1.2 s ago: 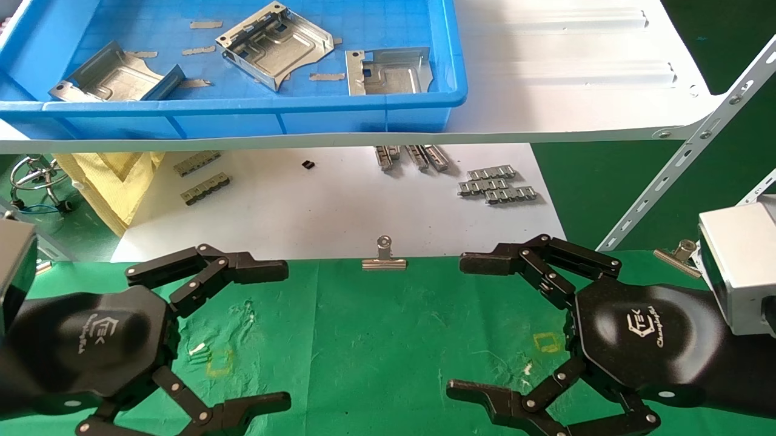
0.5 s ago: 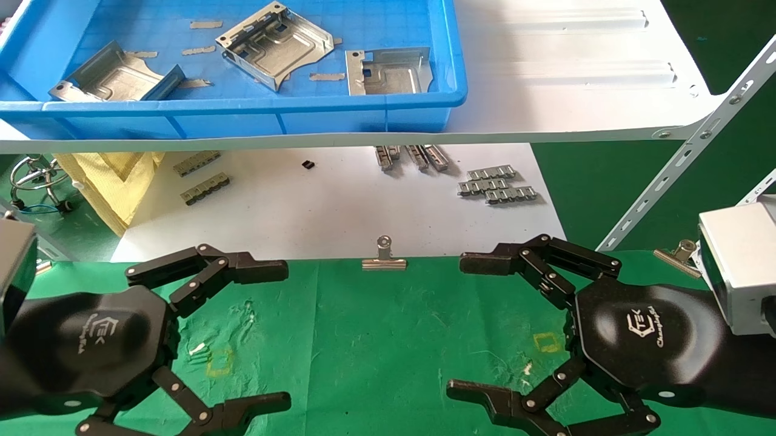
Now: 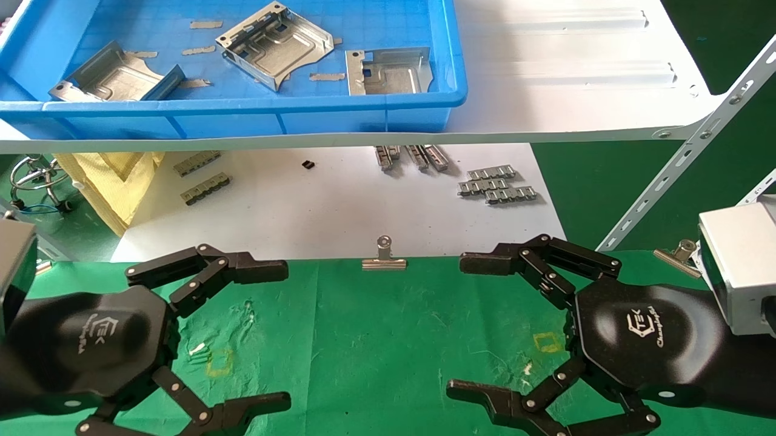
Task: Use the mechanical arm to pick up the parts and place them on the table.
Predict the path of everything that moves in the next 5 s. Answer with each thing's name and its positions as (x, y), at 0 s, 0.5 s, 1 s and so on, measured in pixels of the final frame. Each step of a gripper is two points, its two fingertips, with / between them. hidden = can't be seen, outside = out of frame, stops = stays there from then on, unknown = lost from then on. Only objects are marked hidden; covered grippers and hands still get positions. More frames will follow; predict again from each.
robot's left gripper: (287, 385)/(284, 276) (287, 385)/(284, 276) (287, 385)/(284, 276) (287, 385)/(284, 276) (287, 385)/(284, 276) (287, 385)/(284, 276) (289, 367)/(284, 261) (319, 105)/(290, 41) (310, 11)/outside (278, 35)/(238, 6) (274, 41)/(244, 18)
robot's right gripper: (456, 392)/(460, 265) (456, 392)/(460, 265) (456, 392)/(460, 265) (456, 392)/(460, 265) (455, 390)/(458, 266) (445, 373)/(449, 277) (435, 342)/(438, 299) (433, 325)/(434, 315) stops

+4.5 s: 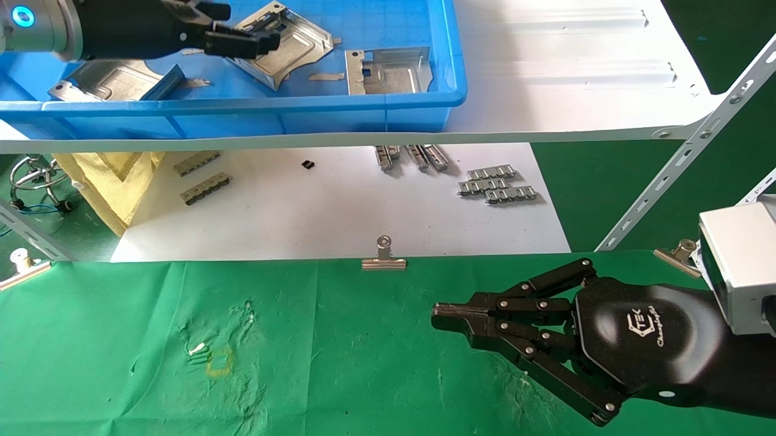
silver stamped metal bracket: (275, 46) (284, 34) (293, 23) (309, 30) (297, 168) (247, 301) (227, 345) stops
robot's left gripper: (278, 35)/(238, 6) (274, 41)/(244, 18) (265, 23)/(252, 13) outside (279, 101)/(276, 88) (244, 269)/(244, 259) (222, 313)/(222, 304) (224, 312)/(225, 301) (248, 286)/(243, 260) (254, 291)/(243, 245) (265, 295)/(252, 237)
robot's right gripper: (433, 323)/(434, 317) (433, 323)/(434, 317) (433, 323)/(434, 317) (433, 323)/(434, 317) (433, 323)/(434, 317) (434, 334)/(435, 307) (440, 361)/(444, 285) (452, 386)/(456, 269) (456, 392)/(460, 265) stops

